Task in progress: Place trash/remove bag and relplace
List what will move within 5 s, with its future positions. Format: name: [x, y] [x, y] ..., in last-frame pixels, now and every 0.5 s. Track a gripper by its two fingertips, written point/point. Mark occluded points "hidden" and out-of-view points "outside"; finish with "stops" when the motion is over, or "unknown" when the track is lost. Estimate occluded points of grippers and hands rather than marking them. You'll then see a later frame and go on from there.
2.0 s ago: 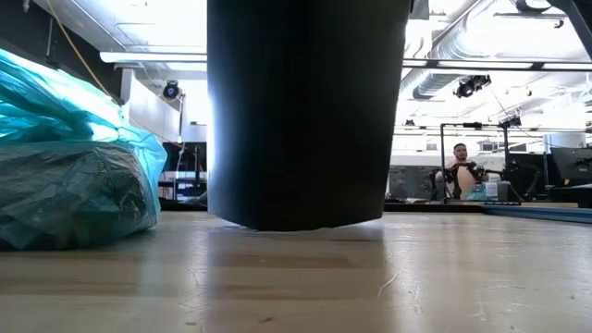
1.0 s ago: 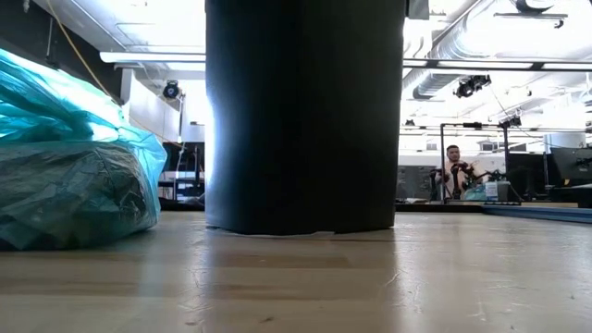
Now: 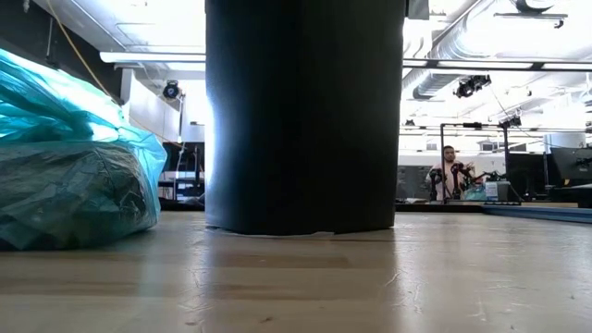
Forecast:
black trash bin: [303, 114] [303, 114] [303, 114] [303, 114] [310, 114] [316, 115] stops
left gripper: outside outside outside outside outside [216, 21]/[220, 18] [217, 21]/[220, 17] [217, 15]/[220, 11] [215, 6]/[219, 3] stops

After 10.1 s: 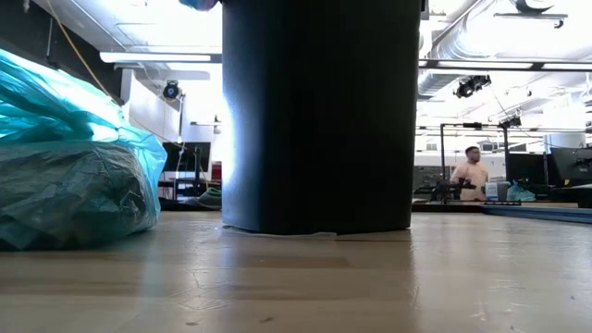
translucent white bin liner: [200, 4] [200, 4] [202, 3] [204, 4] [208, 9] [217, 15] [222, 21] [228, 28] stops
left gripper: outside outside outside [211, 10]/[215, 6] [214, 21]/[218, 17] [218, 34]/[222, 29] [220, 52]/[225, 47] [223, 69]/[228, 65] [220, 49]/[225, 44] outside outside

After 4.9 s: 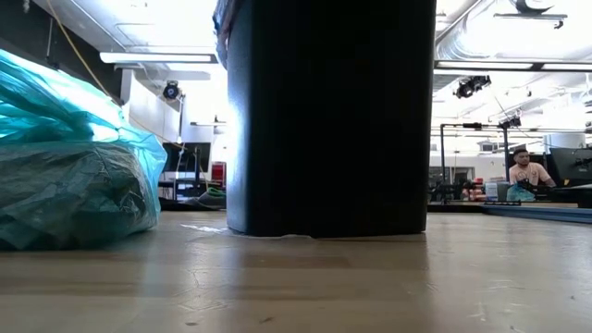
translucent white bin liner: [226, 27] [226, 27] [226, 27] [231, 28] [238, 29] [244, 31] stops
left gripper: outside [237, 6]/[242, 2] [228, 66]/[240, 55] [220, 88]/[231, 78] [212, 98]/[220, 91] [205, 105]/[210, 100] [201, 96]/[205, 91] [189, 98]/[194, 91] [189, 101]/[194, 93] [193, 99]/[198, 91] [193, 100]/[200, 92]
right gripper: outside [492, 125]/[487, 118] [454, 157]/[450, 151] outside outside outside outside outside outside outside outside

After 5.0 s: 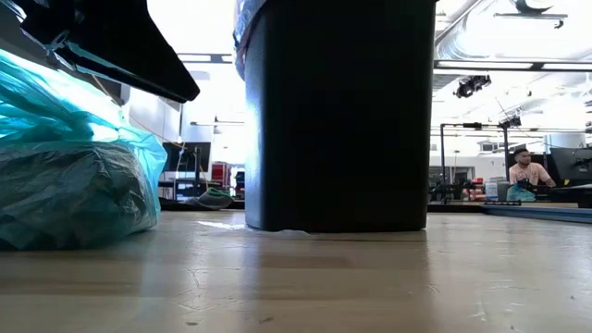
black trash bin: [339, 114] [339, 114] [339, 114] [339, 114] [339, 114] [339, 114] [342, 114] [351, 115] stops
translucent white bin liner: [246, 29] [246, 29] [244, 30] [244, 30] [244, 30] [244, 30] [245, 29] [249, 26] [295, 17] [363, 11] [365, 14]
left gripper: [193, 100]/[200, 92] [194, 101]/[201, 93] [200, 102]/[206, 94] [206, 103]/[213, 96] [205, 104]/[211, 96] [204, 104]/[211, 95] [205, 103]/[211, 95] [202, 102]/[209, 94] [200, 106]/[206, 98] [203, 112]/[210, 105] [201, 112]/[208, 105]

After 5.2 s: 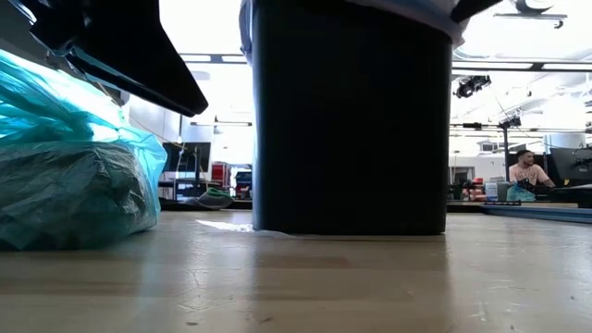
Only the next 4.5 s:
left gripper: [201, 113]/[207, 105] [201, 93]/[210, 85] outside outside outside [120, 9]/[120, 4] [131, 10]/[130, 3] [141, 11]/[140, 2] [150, 24]/[149, 14] [158, 56]/[158, 47]
right gripper: [456, 22]/[450, 16] outside outside outside outside outside outside outside [496, 26]/[509, 12] [481, 52]/[490, 36]

